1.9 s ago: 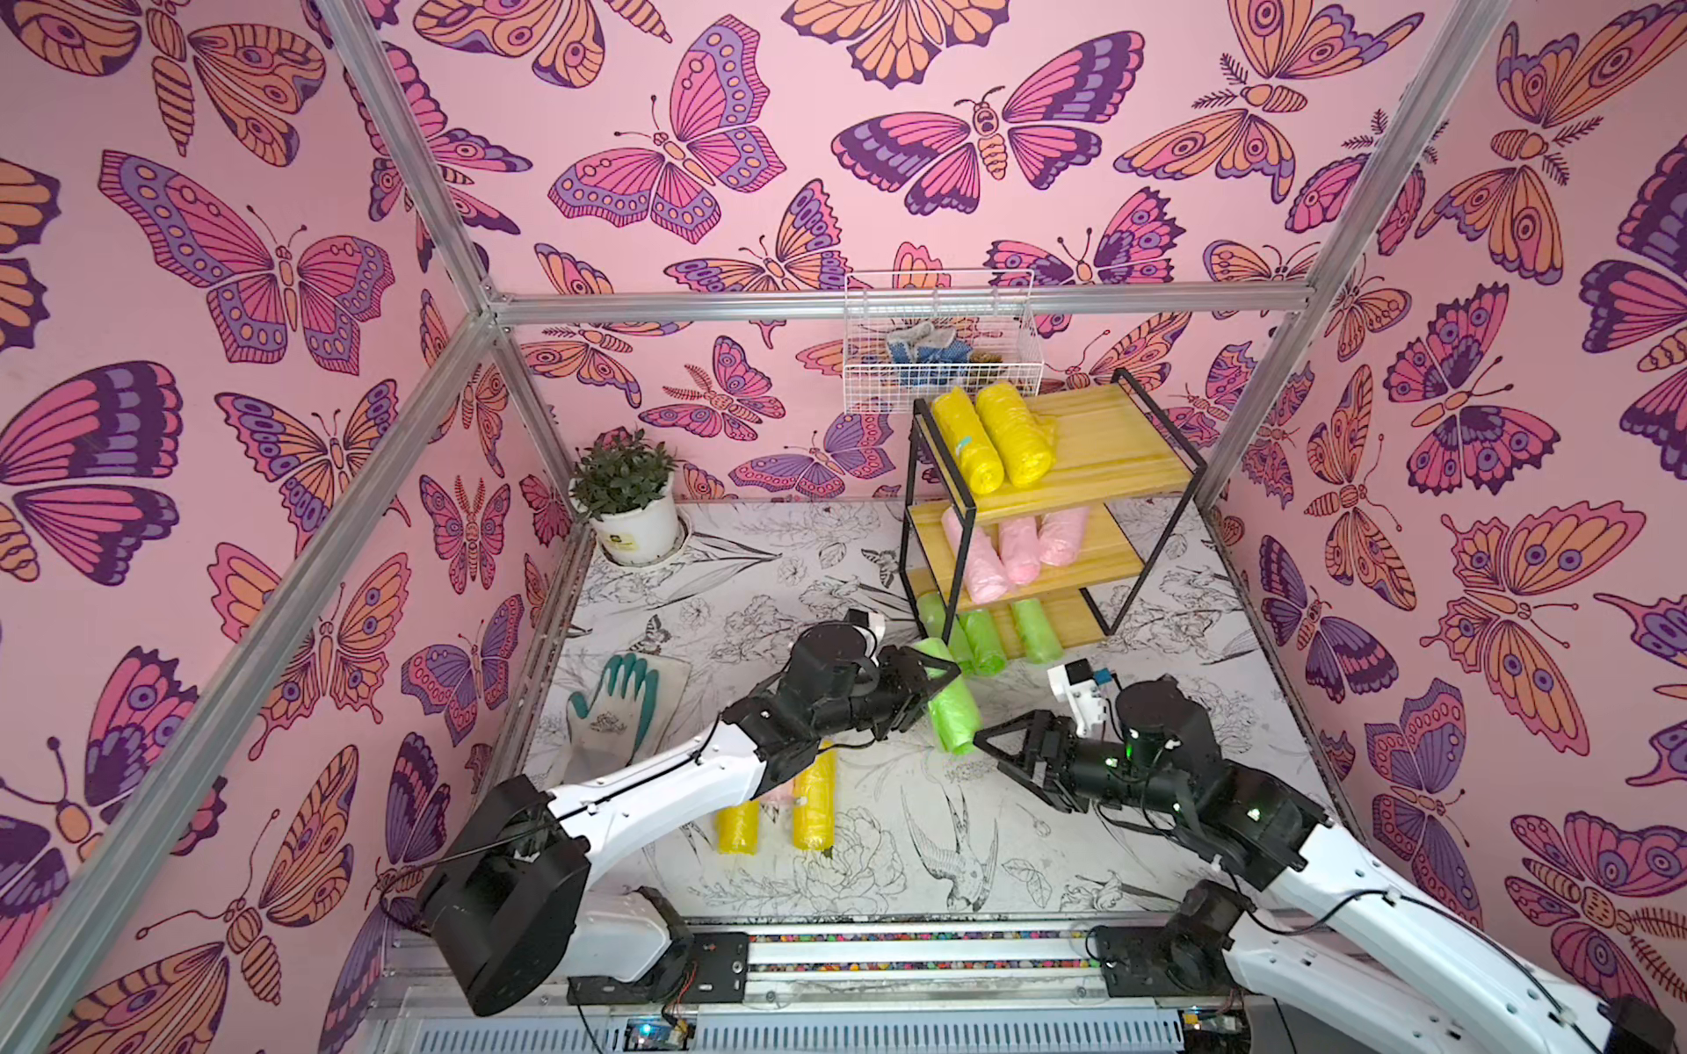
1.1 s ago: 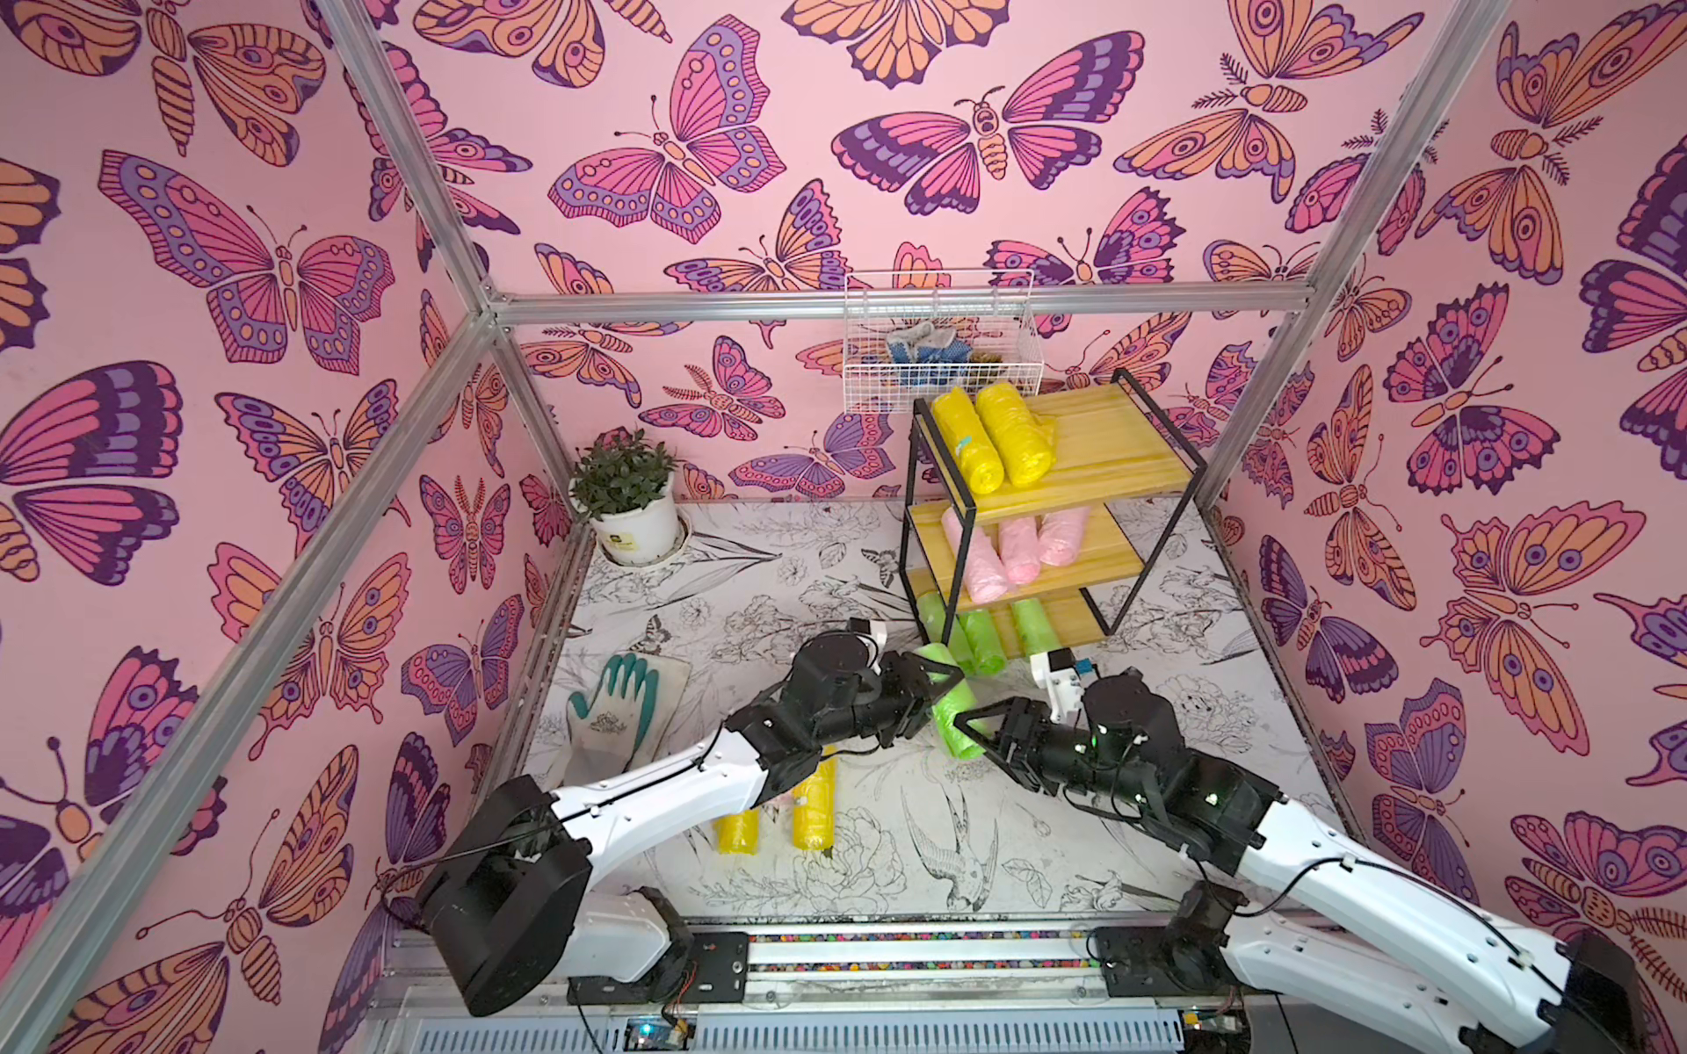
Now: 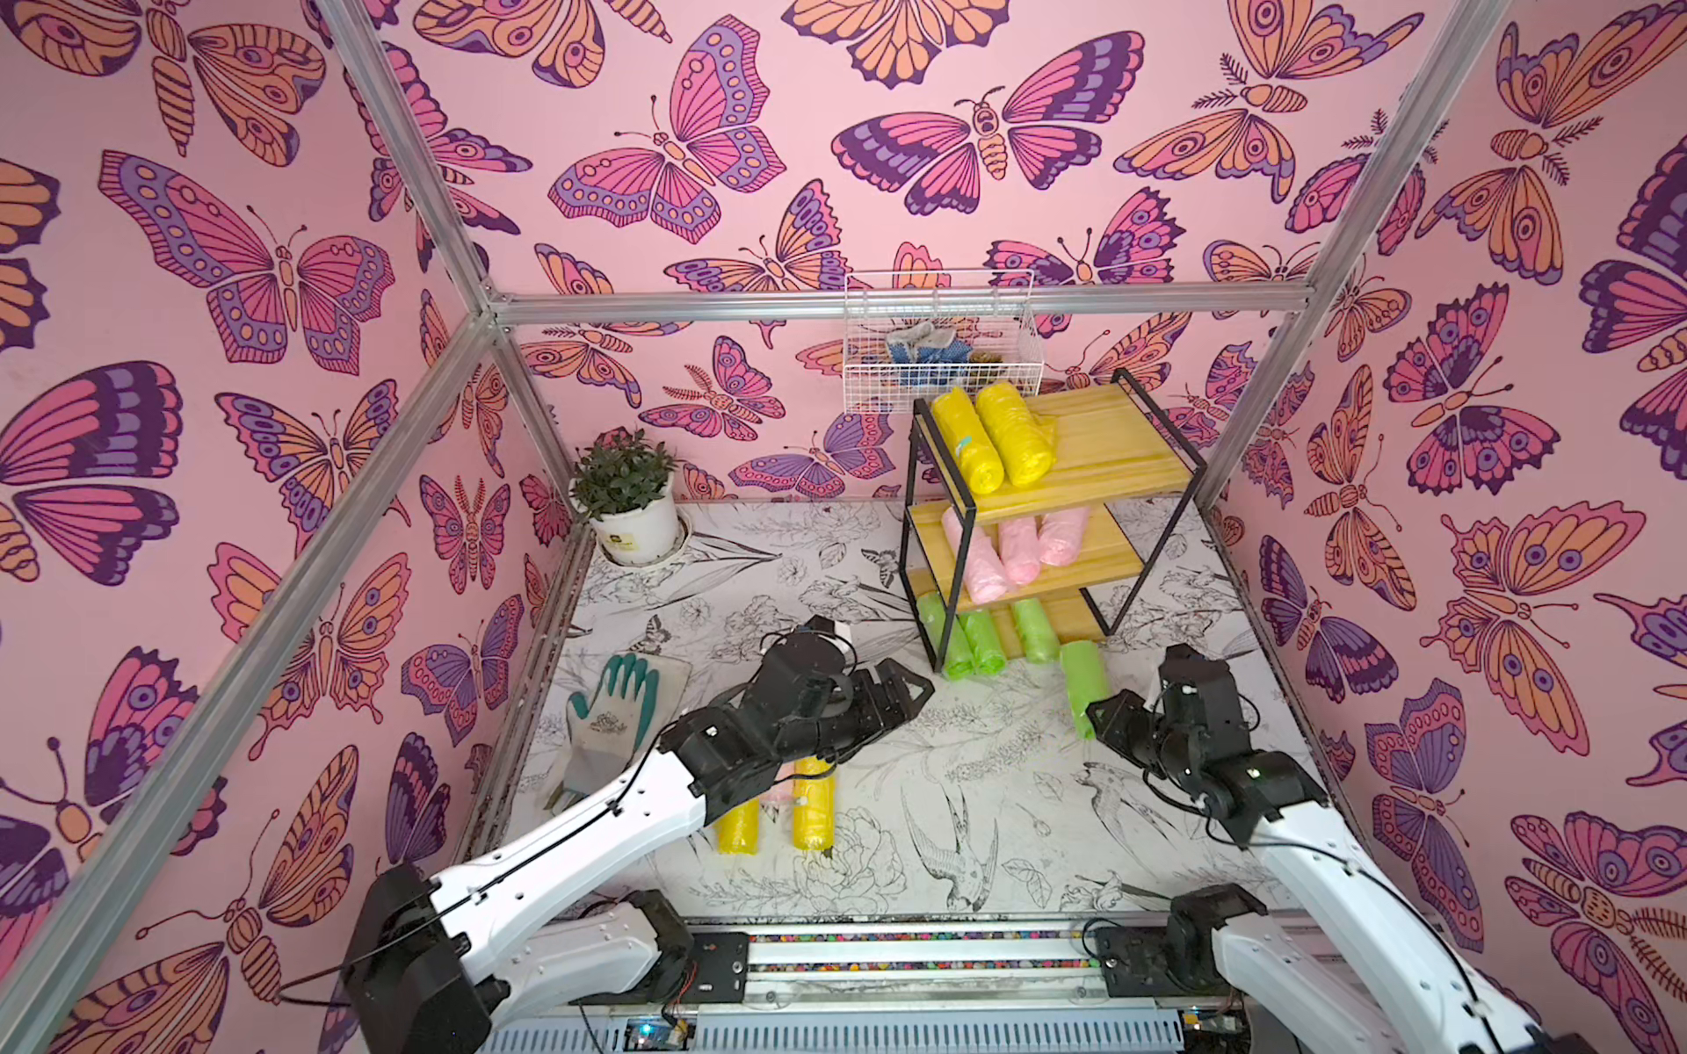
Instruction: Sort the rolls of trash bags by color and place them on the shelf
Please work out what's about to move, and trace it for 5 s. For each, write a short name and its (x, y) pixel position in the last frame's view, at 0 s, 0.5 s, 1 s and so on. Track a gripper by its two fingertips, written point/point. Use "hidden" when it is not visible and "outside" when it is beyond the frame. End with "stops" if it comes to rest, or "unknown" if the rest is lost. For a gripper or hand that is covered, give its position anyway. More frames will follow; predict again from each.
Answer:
green trash bag roll: (1086, 690) (1083, 632) (1075, 619) stops
yellow trash bag roll: (814, 796) (814, 796) (814, 796) (814, 796) (814, 796) (814, 796) (814, 796) (814, 796) (817, 798) (828, 801) (851, 783)
robot's left gripper: (885, 719)/(932, 688) (818, 753)/(874, 728) (800, 756)/(859, 732) (785, 763)/(848, 739) (769, 770)/(836, 746) (807, 752)/(865, 736) (810, 758)/(864, 744) (794, 767)/(851, 753) (800, 779)/(853, 771) (820, 785)/(853, 783) (852, 768)/(872, 766)
robot's right gripper: (1089, 709)/(1100, 717) (1085, 657)/(1098, 661) (1072, 628)/(1085, 631) (1059, 601)/(1090, 609) (1060, 601)/(1099, 613) (1087, 651)/(1124, 666) (1110, 729)/(1141, 745) (1103, 764)/(1134, 783) stops

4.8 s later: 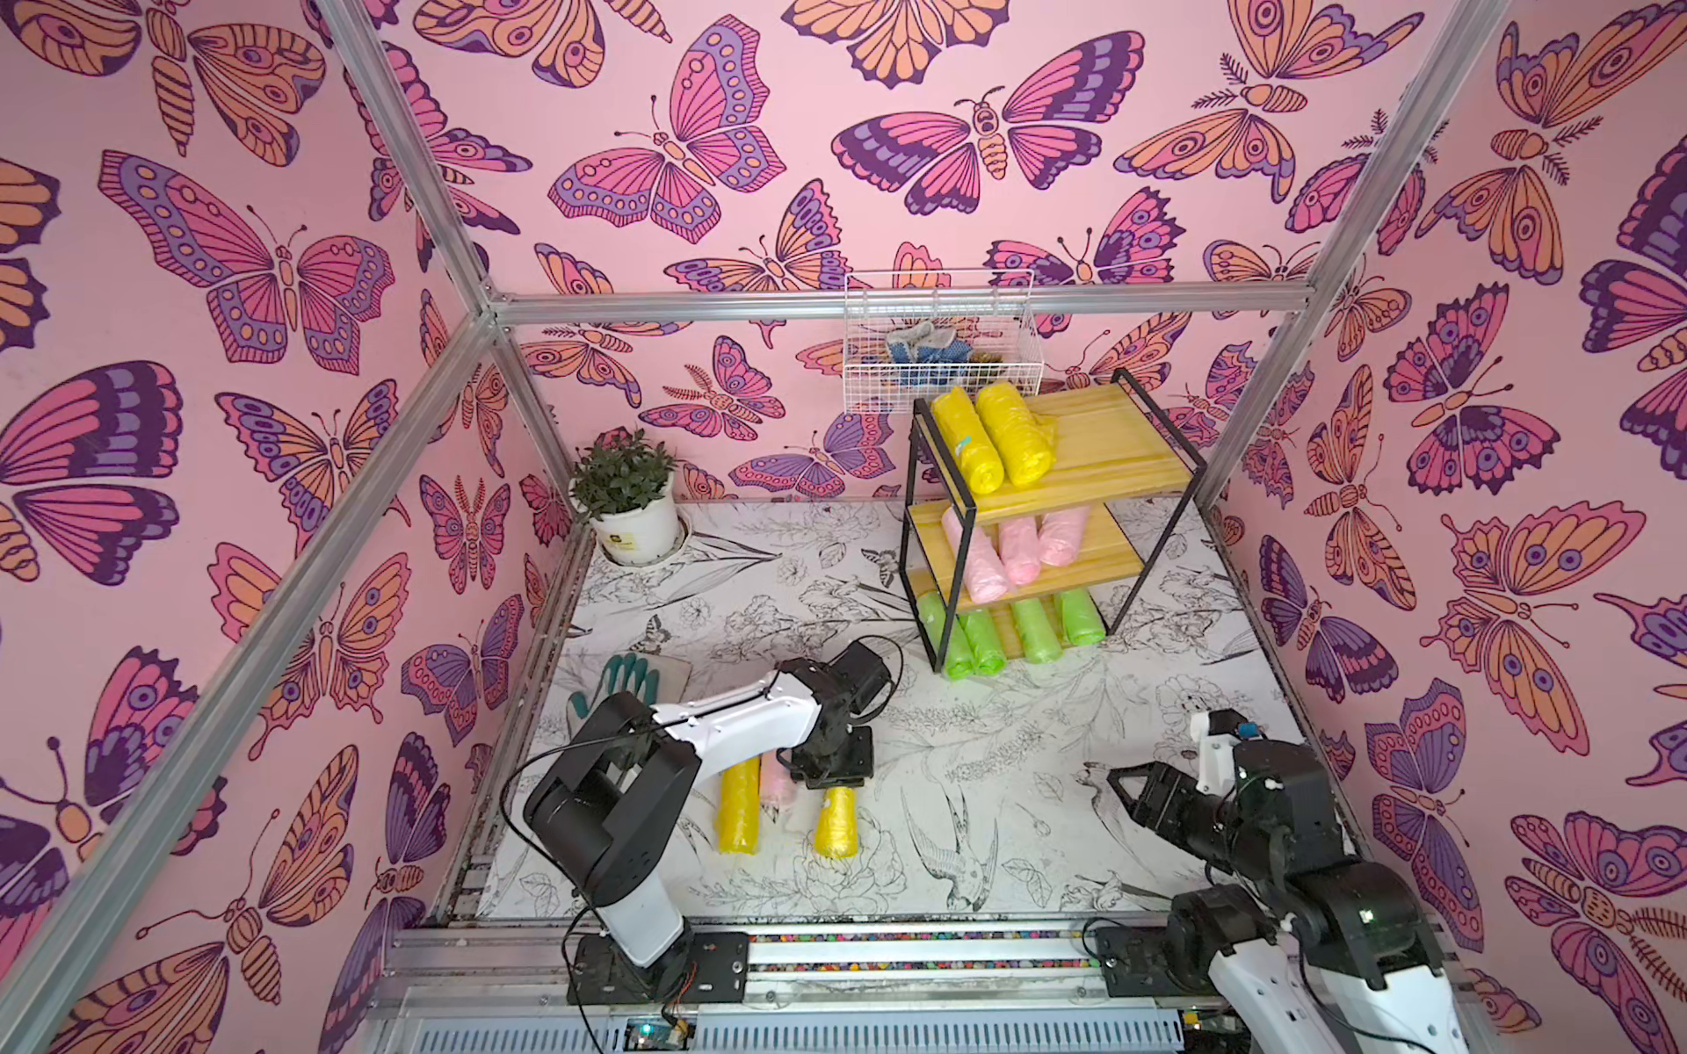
yellow trash bag roll: (838, 801) (875, 748) (890, 732) (904, 717) (904, 717) (933, 698) (1049, 522) (1084, 454) (1107, 449) (1114, 432) (1113, 436)
robot's left gripper: (837, 784)/(857, 783) (873, 721)/(891, 714) (898, 699)/(911, 688) (898, 692)/(909, 680) (897, 693)/(908, 681) (890, 714)/(929, 671) (807, 725)/(857, 688) (770, 754)/(831, 722) (765, 762)/(829, 732) stops
robot's right gripper: (1109, 775)/(1140, 794) (1069, 722)/(1098, 744) (944, 735)/(988, 742) (906, 756)/(948, 754) (910, 756)/(931, 755) (943, 738)/(960, 736) (1057, 551)/(1077, 554) (1093, 472)/(1112, 479) (1117, 480)/(1135, 487) (1119, 452)/(1138, 459) (1110, 455)/(1159, 471)

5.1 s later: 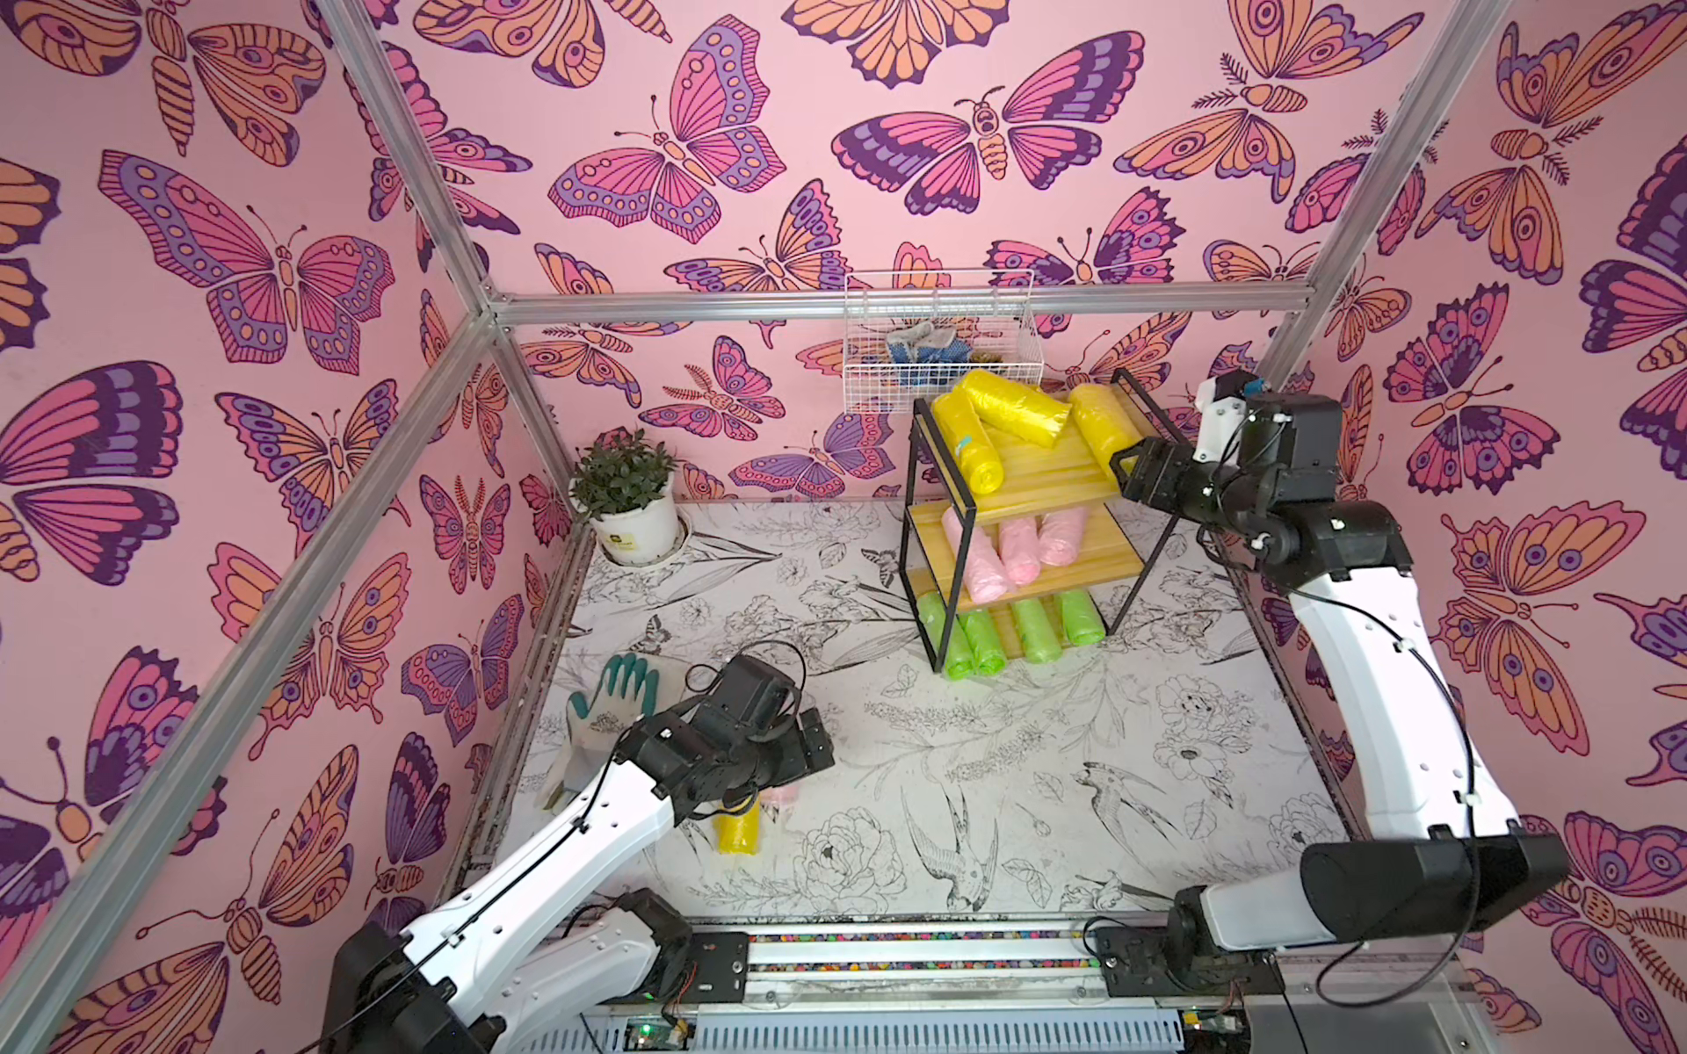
pink trash bag roll: (780, 759) (780, 759) (780, 759) (785, 754) (801, 746) (801, 743) (804, 740) (830, 725) (860, 717) (864, 707) (916, 690)
robot's left gripper: (764, 773)/(830, 745) (750, 775)/(817, 749) (755, 774)/(818, 758) (766, 767)/(825, 759) (774, 756)/(826, 750) (777, 748)/(820, 742) (798, 744)/(820, 738) (830, 724)/(845, 710) (872, 715)/(883, 700) (875, 705)/(883, 689) (874, 717)/(892, 678)
robot's right gripper: (1113, 458)/(1162, 474) (1121, 569)/(1167, 587) (1102, 674)/(1137, 696) (1092, 690)/(1124, 712) (1090, 696)/(1121, 717) (1091, 711)/(1122, 732) (1092, 718)/(1124, 739) (1016, 732)/(1051, 751) (913, 744)/(950, 753) (867, 753)/(899, 758) (895, 749)/(909, 749)

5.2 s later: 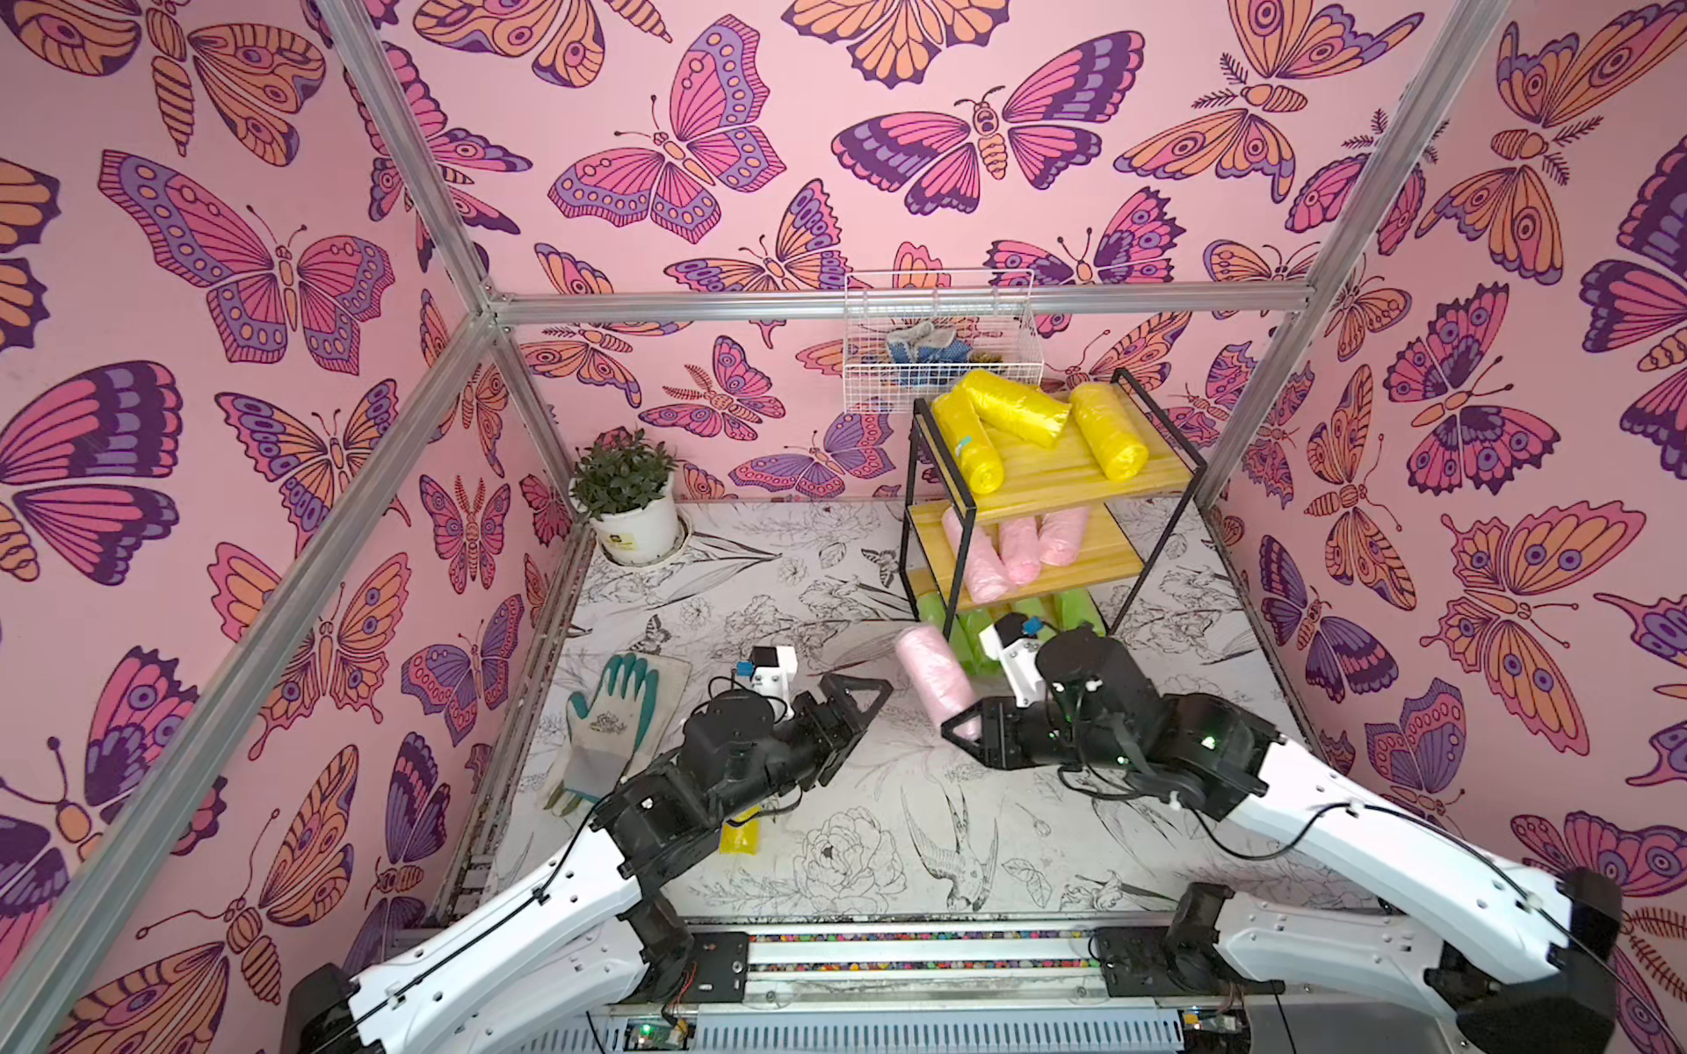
pink trash bag roll: (938, 682) (1104, 601) (1120, 545) (1118, 531) stops
robot's left gripper: (863, 725)/(890, 686) (829, 735)/(876, 711) (801, 743)/(854, 722) (784, 740)/(843, 722) (765, 742)/(828, 729) (756, 750)/(819, 735) (757, 751)/(820, 736) (757, 750)/(822, 734) (751, 754)/(815, 730) (740, 749)/(807, 724) (731, 762)/(798, 739)
robot's right gripper: (944, 730)/(961, 729) (1093, 651)/(1117, 654) (1105, 593)/(1127, 599) (1098, 571)/(1119, 577) (1107, 554)/(1127, 562) (1082, 586)/(1099, 592) (1096, 563)/(1112, 570) (1093, 543)/(1111, 552) (1093, 537)/(1118, 551) (1119, 542)/(1153, 561) (1129, 617)/(1165, 641)

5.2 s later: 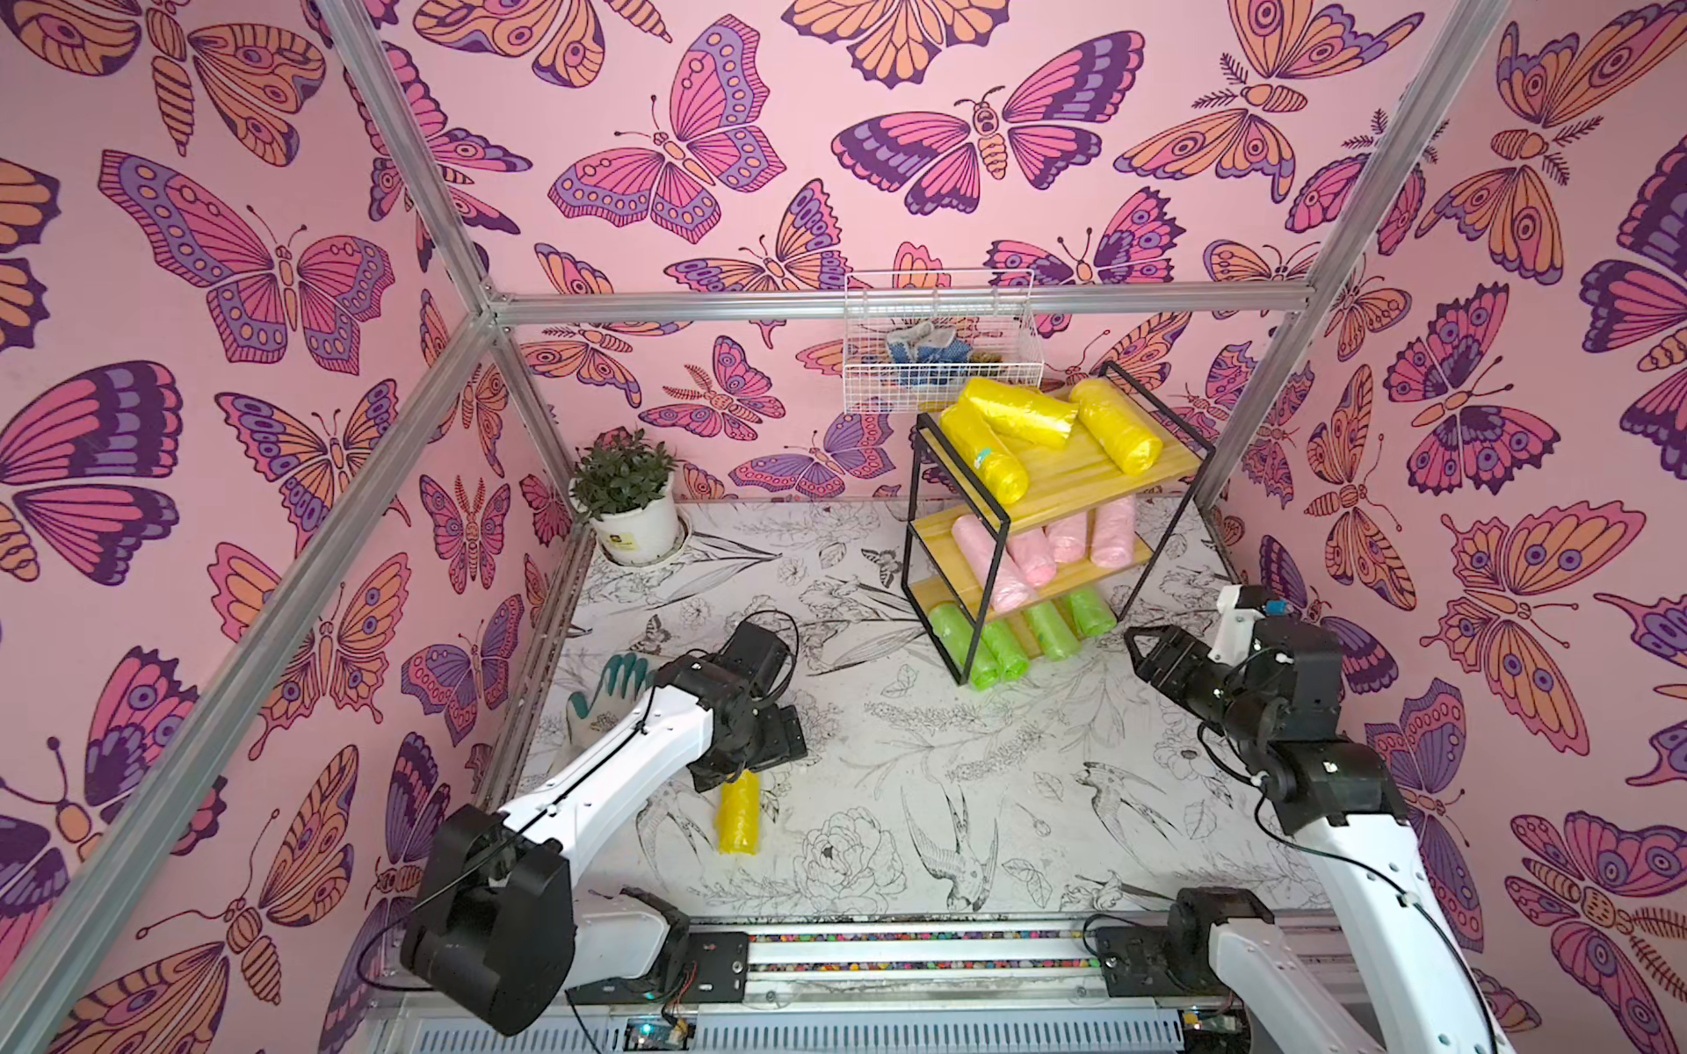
yellow trash bag roll: (738, 796) (740, 795) (754, 790) (810, 755) (866, 720) (890, 698) (893, 683) (896, 669) (950, 594) (1003, 518) (1057, 443)
robot's left gripper: (726, 775)/(793, 752) (711, 793)/(776, 773) (741, 786)/(765, 777) (769, 746)/(790, 732) (848, 696)/(861, 684) (903, 675)/(916, 665) (901, 655)/(912, 643) (896, 649)/(906, 635) (873, 675)/(895, 636) (804, 711)/(836, 674) (773, 741)/(810, 703)
robot's right gripper: (1128, 632)/(1162, 656) (1116, 660)/(1145, 683) (1113, 672)/(1138, 693) (1118, 650)/(1150, 669) (1045, 656)/(1071, 679) (939, 684)/(965, 698) (909, 698)/(935, 708) (900, 689)/(914, 696) (917, 698)/(927, 702) (1036, 584)/(1043, 592) (1067, 461)/(1070, 469)

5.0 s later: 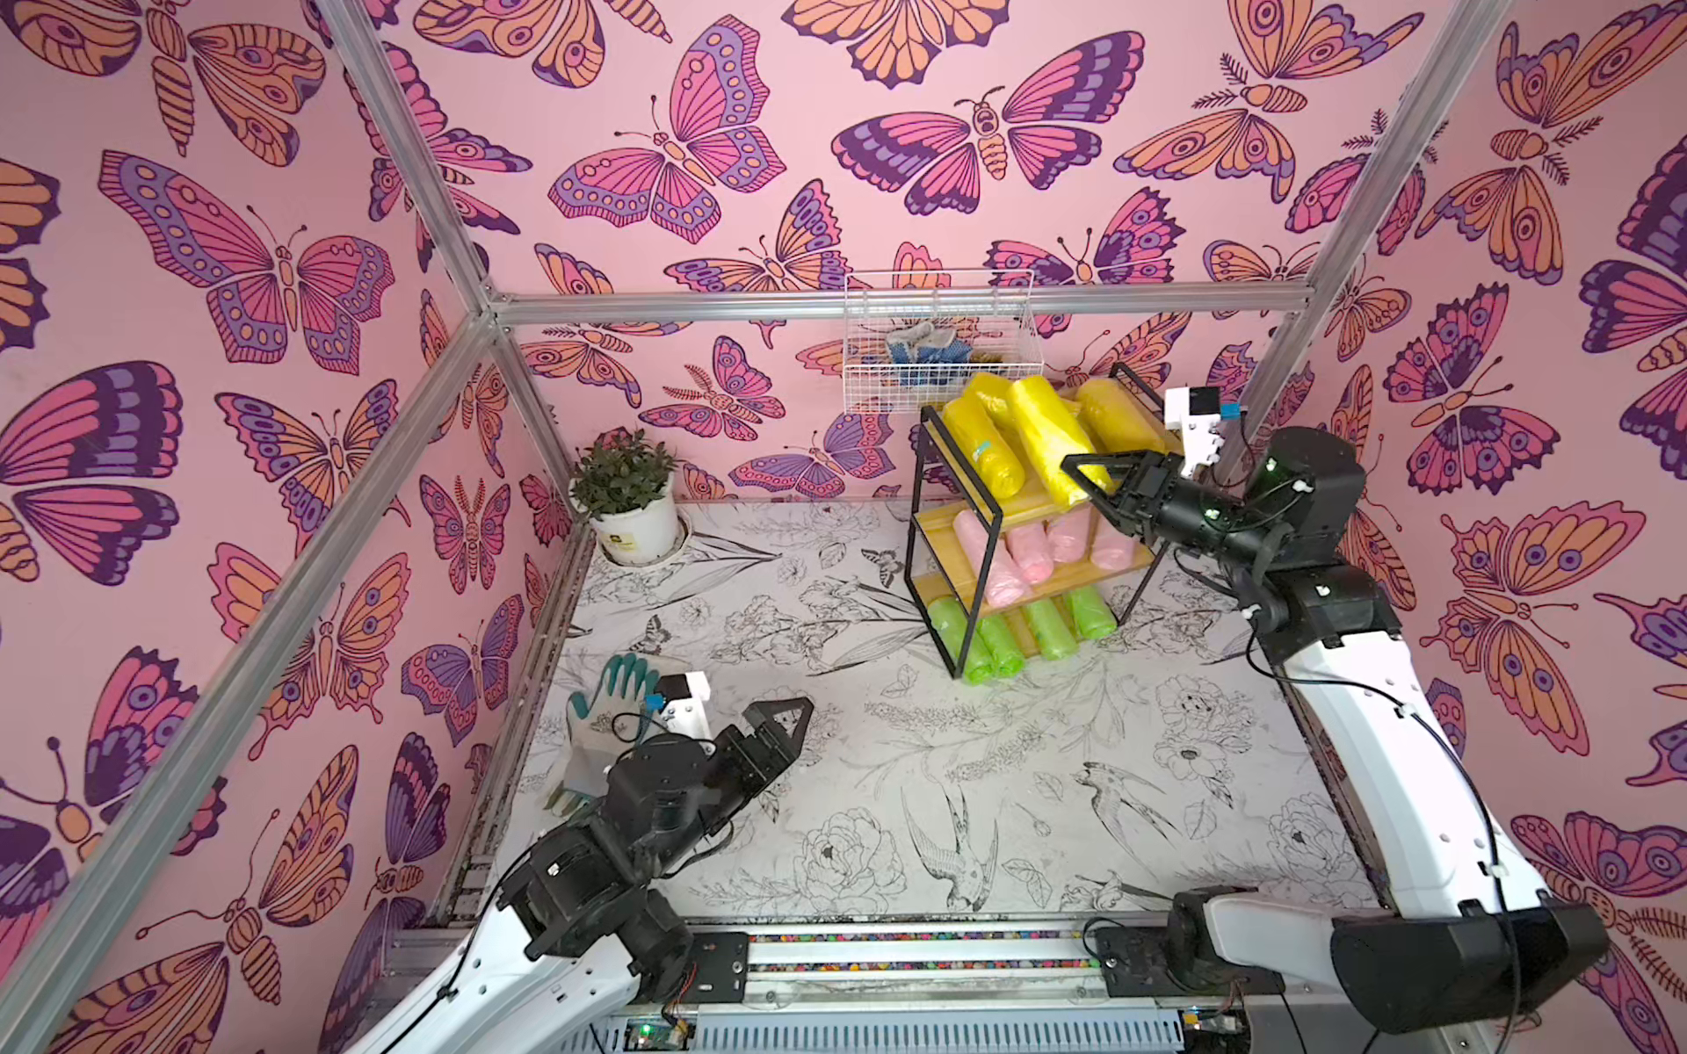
yellow trash bag roll: (1120, 427) (1120, 427) (1122, 426) (1125, 425) (1127, 424) (1132, 423) (1138, 422) (1147, 420) stops
yellow trash bag roll: (1057, 443) (1123, 405) (1153, 388) (1160, 384) (1166, 380) (1140, 401) (1115, 423) (1115, 434) stops
robot's right gripper: (1067, 461)/(1070, 469) (1145, 397)/(1149, 406) (1166, 430)/(1177, 438) (1179, 430)/(1191, 438) (1178, 405)/(1183, 415) (1126, 410)/(1132, 419) (1120, 434)/(1127, 444) (1119, 437)/(1144, 461) (1132, 437)/(1173, 465) (1101, 428)/(1124, 443) (1057, 362)/(1076, 374)

